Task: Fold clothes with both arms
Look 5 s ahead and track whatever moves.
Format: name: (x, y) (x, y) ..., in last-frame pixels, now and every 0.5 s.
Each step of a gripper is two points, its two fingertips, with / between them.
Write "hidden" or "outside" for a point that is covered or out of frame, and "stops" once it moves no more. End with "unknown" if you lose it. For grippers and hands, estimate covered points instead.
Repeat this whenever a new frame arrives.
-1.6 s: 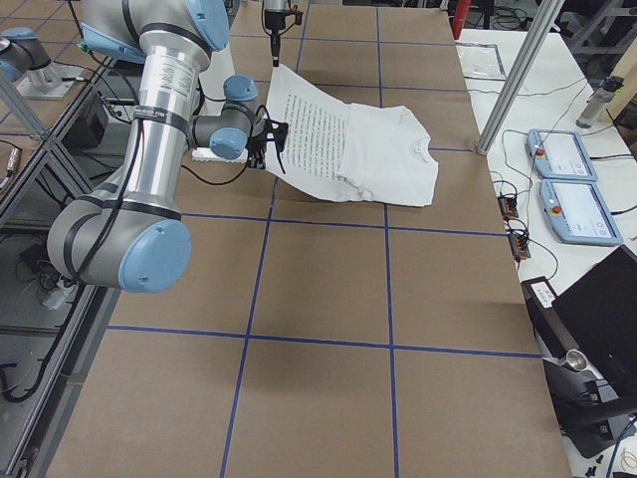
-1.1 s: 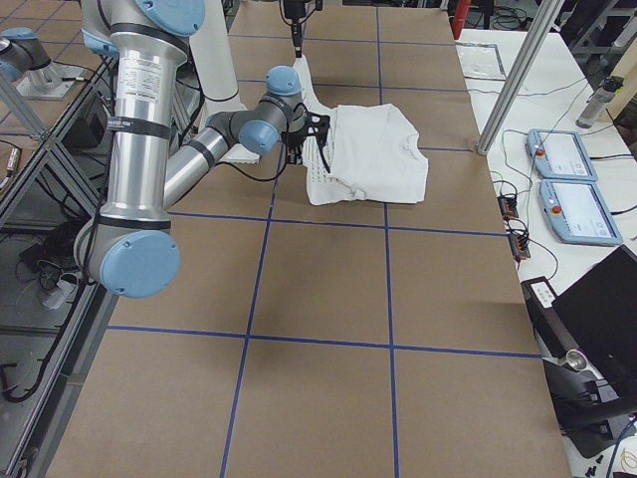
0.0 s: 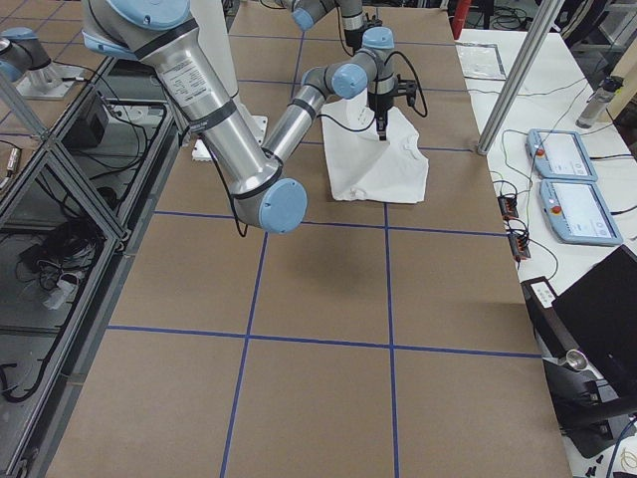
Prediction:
white T-shirt: (374, 150) (377, 151) (379, 151) (382, 152) (383, 153) (383, 153) (383, 153) (383, 153) (383, 153) (383, 150) (385, 137)
robot's left gripper: (364, 79)/(364, 79) (384, 88)/(384, 88) (395, 89)/(395, 90) (396, 89)/(396, 90) (387, 83)/(386, 91) (353, 93)/(351, 102) (342, 102)/(341, 109) (340, 107)/(339, 112) (339, 109)/(339, 112) (338, 109)/(338, 109) (348, 89)/(348, 89)
robot's right gripper: (386, 140)/(386, 141) (411, 162)/(411, 163) (420, 173)/(420, 173) (422, 177)/(422, 178) (421, 171)/(423, 183) (418, 169)/(422, 186) (416, 169)/(420, 185) stops

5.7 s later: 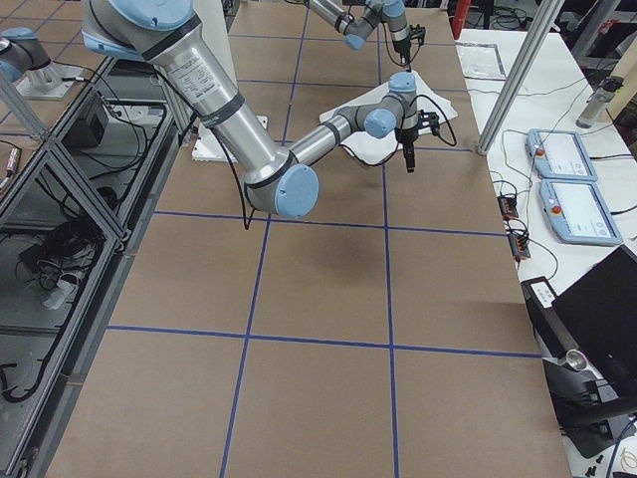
white T-shirt: (386, 117) (395, 117) (400, 117) (400, 117) (400, 117) (400, 117) (400, 117) (399, 118) (391, 121) (383, 128) (375, 136)
robot's left gripper: (407, 73)/(407, 73) (431, 72)/(431, 73) (425, 63)/(423, 74) stops
robot's right gripper: (408, 156)/(411, 173) (405, 149)/(408, 166) (408, 132)/(409, 148) (409, 128)/(410, 144) (404, 133)/(405, 147) (403, 136)/(404, 148) (403, 141)/(403, 145) (401, 139)/(401, 140) (384, 139)/(384, 140) (362, 155)/(362, 156) (351, 164)/(351, 165)

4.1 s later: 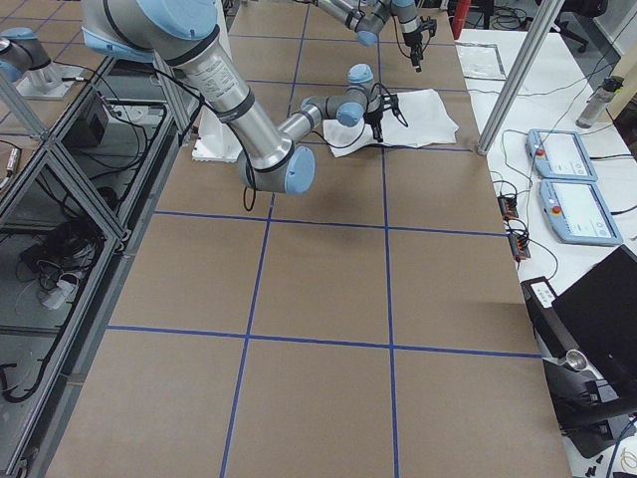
white T-shirt: (389, 122) (382, 130) (374, 138) (368, 144) stops
robot's left gripper: (421, 62)/(419, 73) (421, 62)/(419, 73) (421, 62)/(418, 73) (403, 67)/(401, 74) (359, 86)/(358, 91) (332, 103)/(333, 107) (323, 110)/(324, 113) (317, 113)/(318, 117) stops
robot's right gripper: (380, 142)/(380, 143) (358, 158)/(358, 159) (350, 163)/(350, 166) (355, 152)/(355, 167) (346, 144)/(346, 165) (339, 143)/(338, 163) (338, 142)/(337, 163) (337, 143)/(336, 163) (337, 143)/(336, 164) (333, 142)/(328, 162) (322, 145)/(308, 161)

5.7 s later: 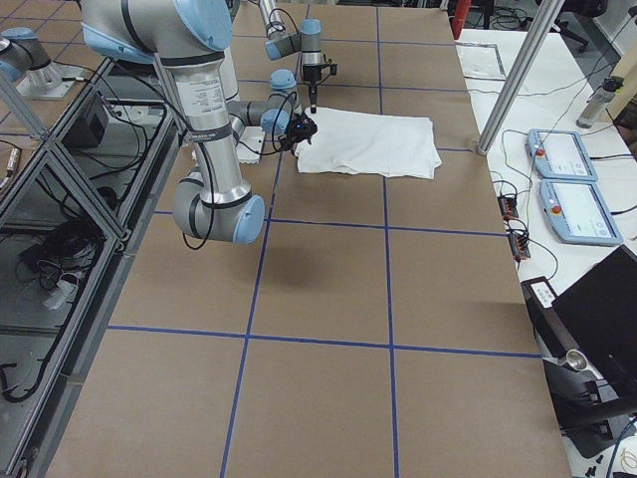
white T-shirt: (368, 144) (368, 144) (368, 144) (368, 144) (367, 144) (366, 143) (350, 139) (343, 138) (345, 139) (352, 139) (361, 138)
robot's left gripper: (314, 115)/(314, 115) (314, 114)/(314, 115) (314, 114)/(314, 114) (314, 114)/(314, 114) (314, 114)/(314, 114) (314, 113)/(314, 113) (303, 96)/(303, 96) (296, 83)/(296, 83) (327, 85)/(327, 85) (358, 90)/(358, 90) (380, 103)/(380, 103)
robot's right gripper: (309, 145)/(293, 155) (309, 147)/(293, 156) (308, 150)/(293, 158) (310, 151)/(295, 158) (306, 152)/(299, 156) (302, 151)/(302, 151) (290, 131)/(289, 131) (286, 118)/(286, 119) (317, 118)/(316, 119) (352, 125)/(351, 125) (373, 136)/(373, 137)

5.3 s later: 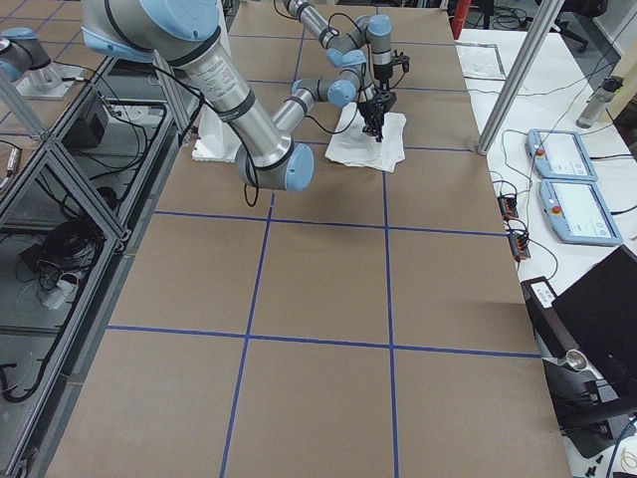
robot's left gripper: (386, 107)/(386, 108) (389, 97)/(388, 105) (384, 98)/(382, 108) (393, 105)/(392, 117) (412, 90)/(413, 103) (417, 74)/(415, 85) stops
robot's right gripper: (380, 141)/(380, 142) (387, 129)/(379, 140) (387, 126)/(379, 141) (387, 127)/(379, 141) (387, 130)/(379, 144) (394, 136)/(386, 149) (401, 143)/(393, 154) (400, 148)/(393, 157) (394, 153)/(394, 153) (396, 158)/(396, 159) (403, 161)/(402, 163)

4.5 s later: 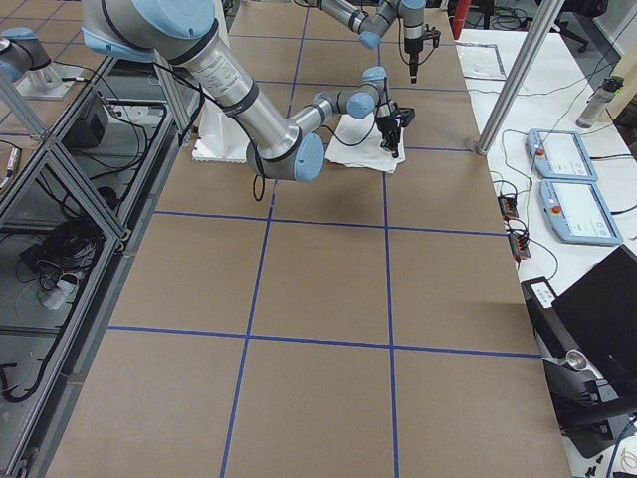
robot's left gripper: (415, 74)/(413, 84) (415, 74)/(413, 84) (411, 70)/(409, 80) (408, 54)/(404, 64) (406, 22)/(399, 33) outside/(391, 2) outside outside stops
robot's right gripper: (397, 159)/(396, 159) (403, 161)/(402, 163) (408, 152)/(405, 163) (411, 152)/(411, 168) (410, 167)/(415, 186) (398, 211)/(408, 234) (370, 249)/(380, 277) (345, 264)/(350, 295) (340, 269)/(344, 300) (333, 280)/(337, 312) (331, 281)/(335, 314)

